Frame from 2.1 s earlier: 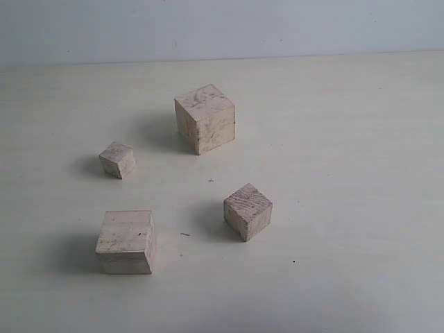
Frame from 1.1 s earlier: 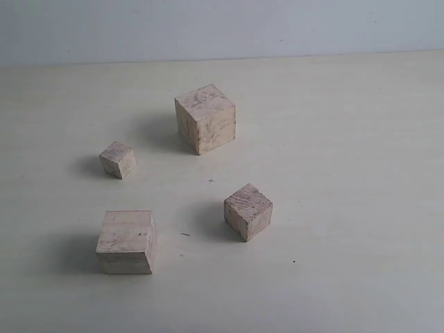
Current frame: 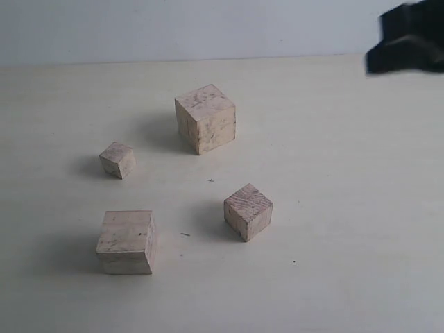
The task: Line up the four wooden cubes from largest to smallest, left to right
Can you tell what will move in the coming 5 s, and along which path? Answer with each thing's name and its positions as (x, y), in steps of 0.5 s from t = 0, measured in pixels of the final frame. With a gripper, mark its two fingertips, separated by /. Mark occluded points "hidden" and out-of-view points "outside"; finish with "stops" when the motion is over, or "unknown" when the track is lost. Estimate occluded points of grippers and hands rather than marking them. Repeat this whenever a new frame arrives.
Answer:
largest wooden cube: (205, 119) (205, 119) (205, 119) (205, 119) (205, 119) (205, 119) (152, 102) (99, 99) (99, 165) (161, 130) (138, 151)
smallest wooden cube: (117, 160) (117, 160) (117, 160) (117, 160) (117, 160) (117, 160) (117, 160) (120, 158) (133, 150) (194, 121) (194, 121)
robot's right gripper: (367, 64)/(367, 64) (291, 136)/(291, 136) (258, 34)/(259, 34) (198, 100)/(247, 79) (172, 83)/(221, 67) (179, 119)/(224, 101) (175, 105)/(213, 92) (41, 88)/(87, 73) (70, 165)/(109, 138) (138, 132)/(172, 110) (122, 169)/(130, 134)

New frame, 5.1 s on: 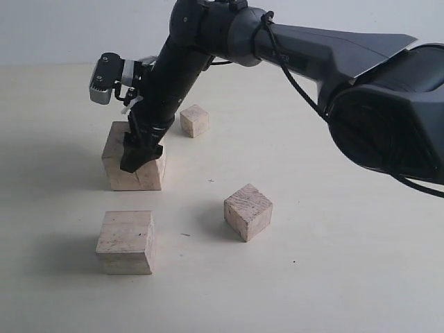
robot's right gripper: (124, 168)/(132, 133) (122, 169)/(128, 133) (121, 171)/(127, 135) (119, 170)/(129, 134) (117, 168)/(130, 133) (120, 169)/(131, 133) (123, 169)/(131, 133) (114, 160)/(124, 123) (98, 107)/(121, 74) (136, 131)/(167, 113) (76, 198)/(103, 182)

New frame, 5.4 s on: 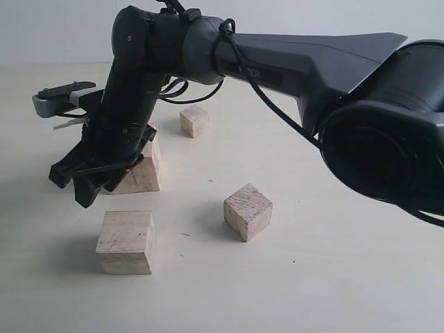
second-largest wooden cube: (127, 241) (127, 241) (127, 241) (127, 241) (127, 241) (127, 241) (127, 241) (127, 241) (133, 224) (167, 147) (212, 109)
robot's right gripper: (78, 205)/(105, 189) (70, 190)/(98, 175) (77, 203)/(104, 186) (73, 131)/(105, 92) (128, 168)/(149, 115) (115, 222)/(126, 165) (117, 249)/(130, 196) (113, 263)/(125, 207) (126, 267)/(137, 224) (186, 146)/(197, 105) (214, 127)/(224, 95)

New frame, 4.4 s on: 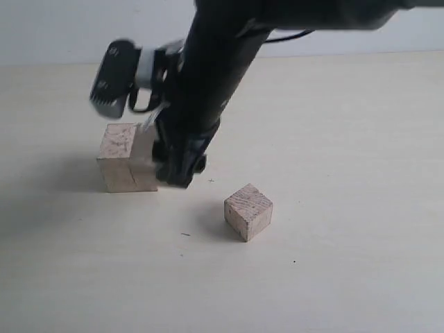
second-largest wooden cube: (158, 155) (203, 117) (199, 132) (188, 151) (185, 158) (184, 163) (184, 164) (184, 164) (184, 164) (180, 164) (178, 164)
robot's right gripper: (162, 182)/(171, 138) (223, 121)/(233, 88) (203, 155)/(209, 124) (191, 174)/(192, 139) (191, 177)/(191, 143) (188, 180)/(189, 145) (181, 154)/(188, 114) (216, 151)/(232, 115) (210, 165)/(228, 132) (207, 165)/(226, 133) (205, 173)/(226, 142)

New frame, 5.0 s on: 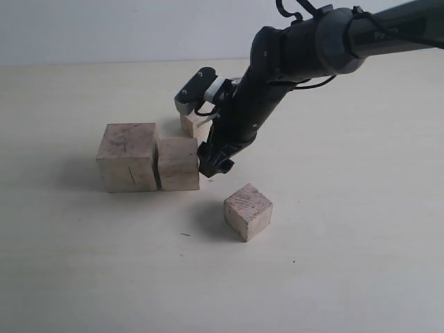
second-smallest wooden cube: (248, 212) (248, 212) (248, 212) (248, 212) (248, 212) (248, 212) (249, 197) (247, 159) (245, 121) (229, 145) (219, 159)
robot's right gripper: (205, 173)/(226, 142) (200, 166)/(223, 137) (209, 154)/(230, 121) (235, 104)/(239, 102) (251, 188)/(253, 187) (227, 222)/(268, 193) (237, 173)/(263, 150) (282, 81)/(310, 68) (246, 136)/(258, 116) (232, 176)/(230, 150) (228, 173)/(226, 146)

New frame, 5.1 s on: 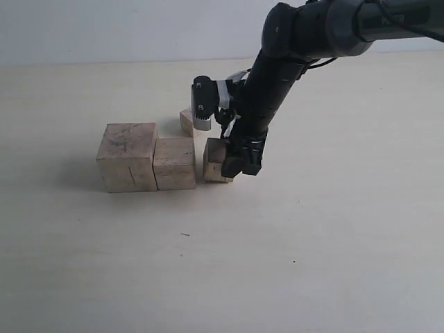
second-smallest wooden cube: (219, 160) (216, 160) (214, 161) (212, 164) (212, 164) (211, 164) (206, 164) stops
robot's right gripper: (227, 175)/(224, 149) (225, 177)/(223, 151) (220, 178)/(219, 152) (219, 179)/(218, 148) (230, 146)/(239, 115) (245, 162)/(257, 133) (227, 166)/(244, 141) (253, 121)/(266, 101) (220, 80)/(220, 80) (187, 91)/(190, 90) (174, 116)/(208, 101)

